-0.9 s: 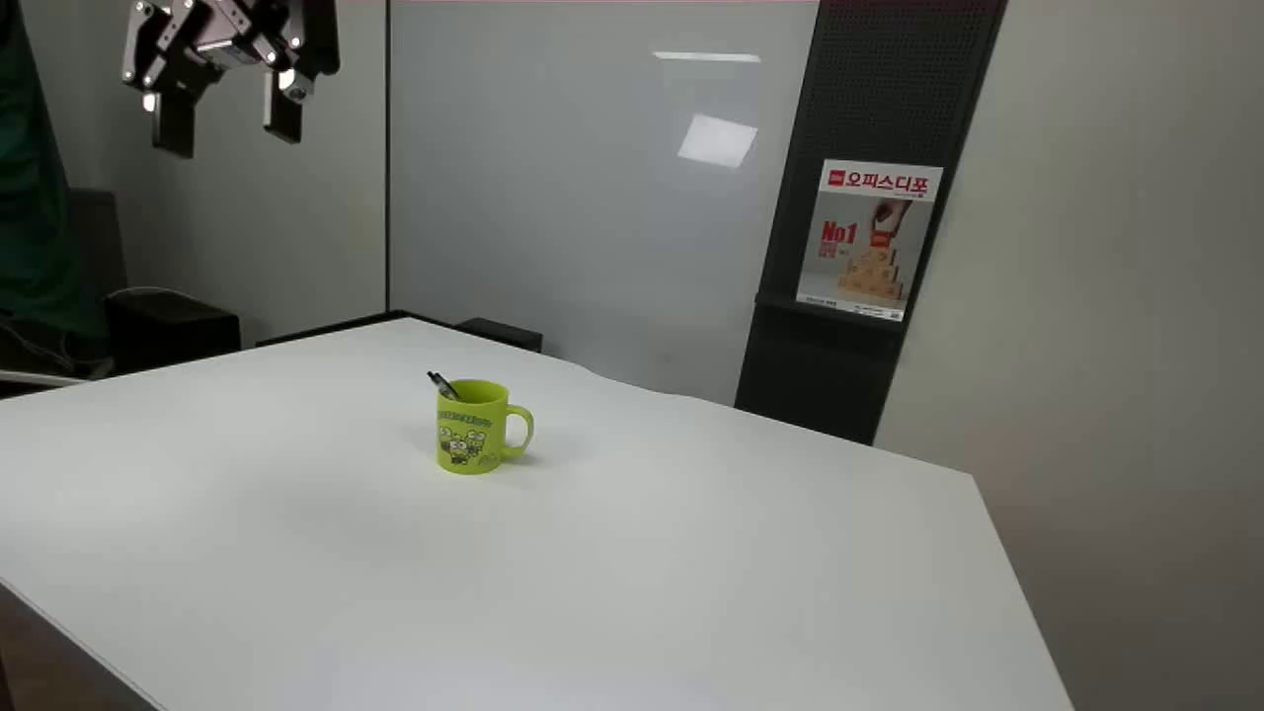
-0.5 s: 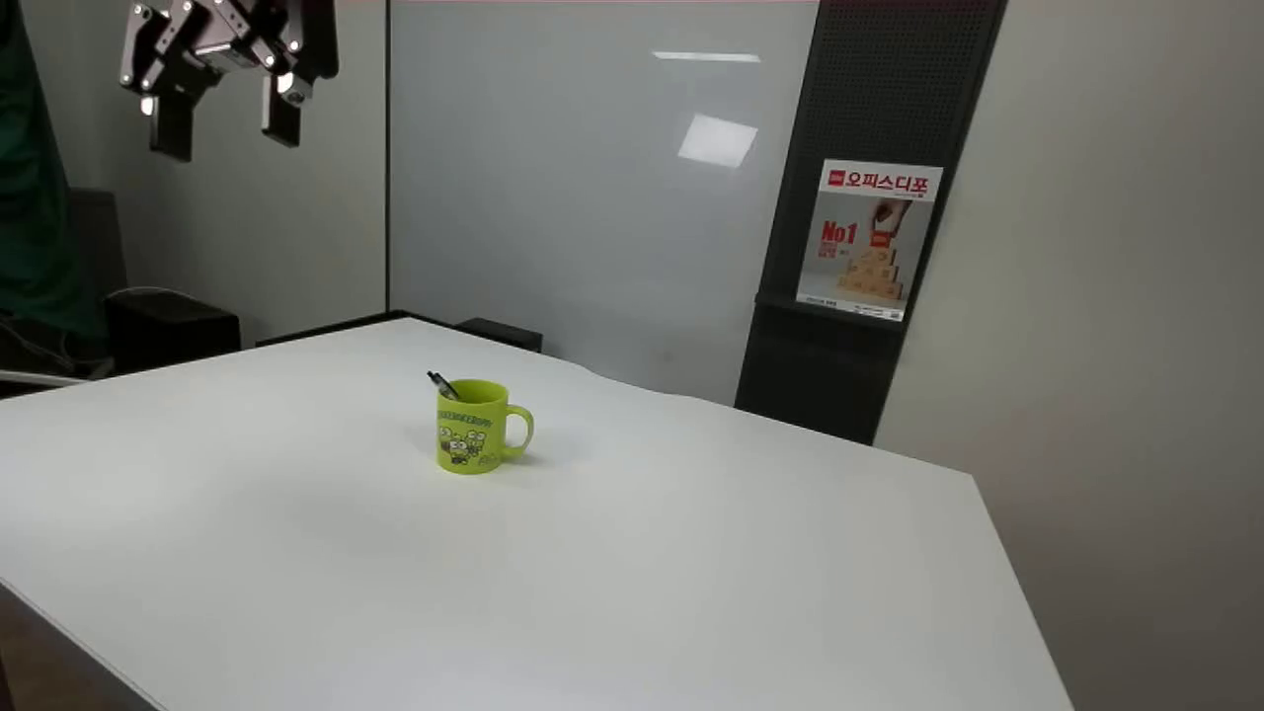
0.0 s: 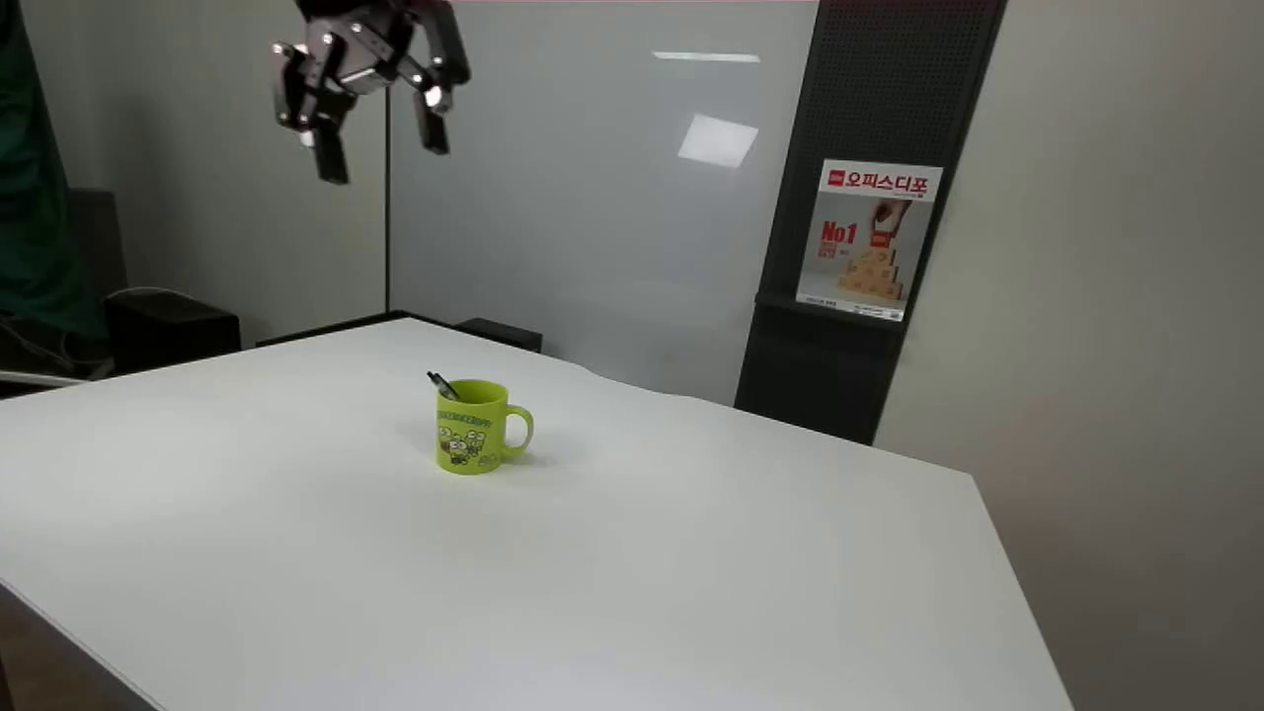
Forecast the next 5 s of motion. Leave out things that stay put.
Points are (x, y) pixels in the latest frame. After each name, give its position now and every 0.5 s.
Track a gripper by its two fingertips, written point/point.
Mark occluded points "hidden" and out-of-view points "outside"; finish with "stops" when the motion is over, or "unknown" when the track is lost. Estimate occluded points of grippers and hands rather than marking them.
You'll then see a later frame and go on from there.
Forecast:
gripper: (433, 151)/(339, 178) (617, 215)/(540, 235) (595, 230)/(521, 245) (540, 284)/(473, 289) (525, 299)/(458, 302) (488, 317)/(420, 320) (459, 334)/(389, 338) (459, 368)/(388, 373) (480, 375)/(410, 381) (472, 381)/(427, 385) (460, 388)/(451, 390)

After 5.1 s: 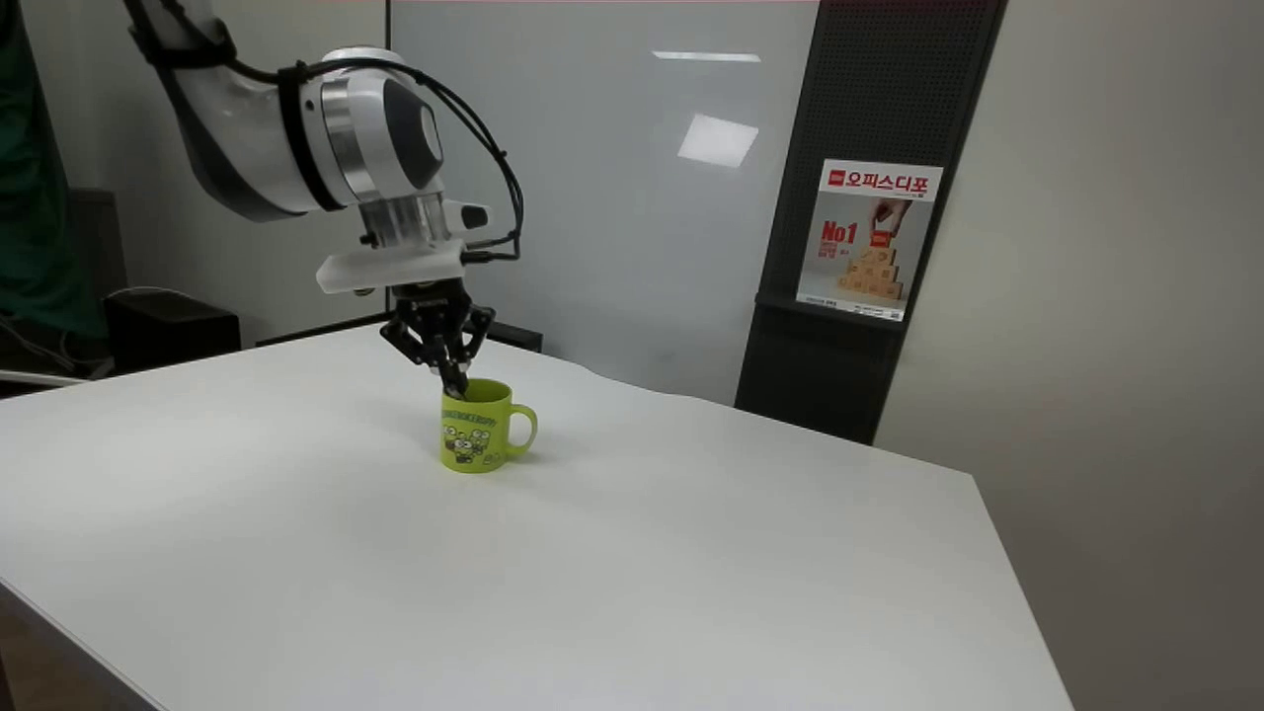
black and white pen: (468, 407) (465, 397) (449, 336) (388, 275) (368, 278) (365, 288) (368, 305) (370, 322) (383, 355) (409, 410) (415, 424)
gripper: (460, 388)/(452, 389) (459, 378)/(452, 379) (452, 320)/(444, 321) (394, 244)/(385, 242) (376, 250)/(369, 245) (382, 275)/(378, 268) (381, 301)/(380, 293) (382, 306)/(380, 298) (387, 348)/(386, 340) (419, 403)/(417, 395) (428, 423)/(426, 415)

